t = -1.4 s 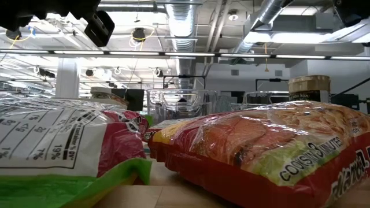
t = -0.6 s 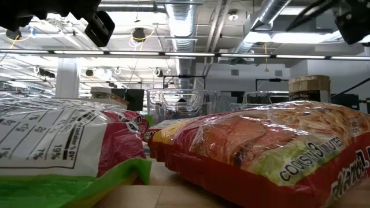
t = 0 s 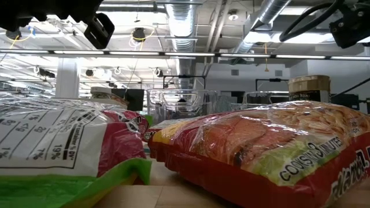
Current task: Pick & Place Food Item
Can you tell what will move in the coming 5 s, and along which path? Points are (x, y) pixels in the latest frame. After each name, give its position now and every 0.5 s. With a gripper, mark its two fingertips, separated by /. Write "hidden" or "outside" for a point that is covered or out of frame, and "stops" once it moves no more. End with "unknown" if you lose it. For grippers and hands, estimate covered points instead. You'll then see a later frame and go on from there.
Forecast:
blue and white snack packet: hidden hidden hidden hidden (363, 72) (330, 55) (274, 27) (242, 20) (246, 44) hidden hidden
robot's right gripper: outside outside outside outside outside outside outside (238, 3)/(238, 3) (245, 32)/(245, 32) (256, 56)/(256, 56) (259, 91)/(259, 91)

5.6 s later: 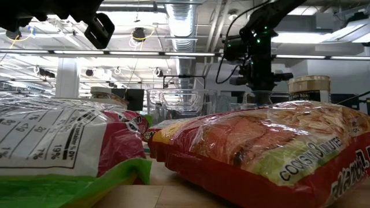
robot's right gripper: (261, 106)/(261, 106) (253, 109)/(253, 109) (250, 109)/(257, 109) (248, 104)/(259, 105) (249, 79)/(260, 82) (257, 28)/(265, 37) (279, 2)/(286, 14) (349, 23)/(357, 29) outside outside outside

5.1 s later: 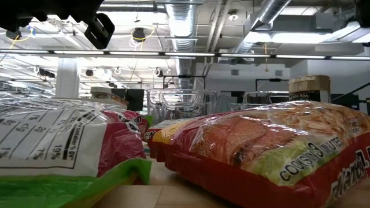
robot's right gripper: outside outside (368, 107)/outside (336, 99)/(354, 112) (330, 120)/(347, 127) (323, 142)/(341, 141) (303, 136)/(326, 137) (293, 135)/(319, 136) (288, 137)/(311, 135) (286, 138)/(310, 136) (287, 138)/(307, 136)

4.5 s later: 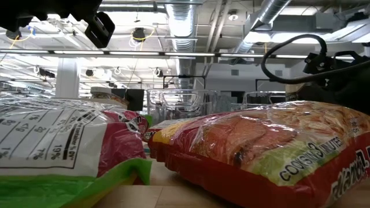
spice jar with tan lid: (306, 107) (306, 107) (305, 107) (304, 107) (310, 94) (314, 38) (309, 9) (299, 13) (274, 9) (254, 8) (238, 5)
robot's right gripper: (286, 138)/(310, 136) (287, 138)/(307, 136) (287, 137)/(304, 136) (287, 136)/(304, 136) (293, 119)/(309, 121) (301, 52)/(308, 71) (296, 7)/(300, 39) (286, 7)/(290, 41) outside/(265, 35) (241, 0)/(247, 34) outside/(232, 27)

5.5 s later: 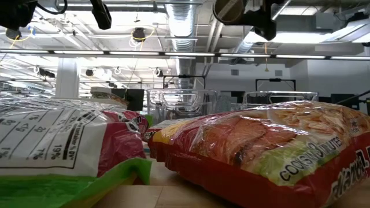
spice jar with tan lid: (231, 3) (217, 6) (212, 6) (213, 5) (212, 5) (211, 4) (203, 4) (202, 2) (210, 1) (217, 1) (217, 0)
robot's left gripper: outside outside outside outside (158, 1)/outside (161, 12)/outside (174, 19)/outside (200, 12)/outside (210, 10)/outside (213, 8)/outside (214, 13)/outside
robot's right gripper: outside/(226, 22) (210, 4)/(216, 41) outside/(204, 37) outside/(206, 30) outside/(206, 31) outside/(205, 28) outside/(198, 27) outside/(198, 26) outside/(205, 25) outside/(210, 26) outside/(211, 25)

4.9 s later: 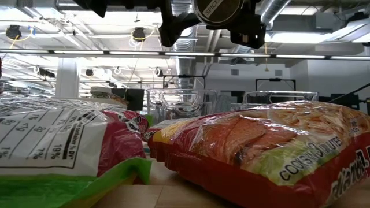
robot's left gripper: (214, 13)/outside (214, 12)/outside (214, 9)/outside (214, 9)/outside (221, 15)/outside (219, 7)/outside stops
robot's right gripper: outside/(211, 25) outside/(210, 23) outside/(209, 23) outside/(209, 23) outside/(211, 26) outside/(215, 27) outside/(213, 27) outside/(213, 27) outside/(213, 29) outside/(209, 30) outside/(223, 30)

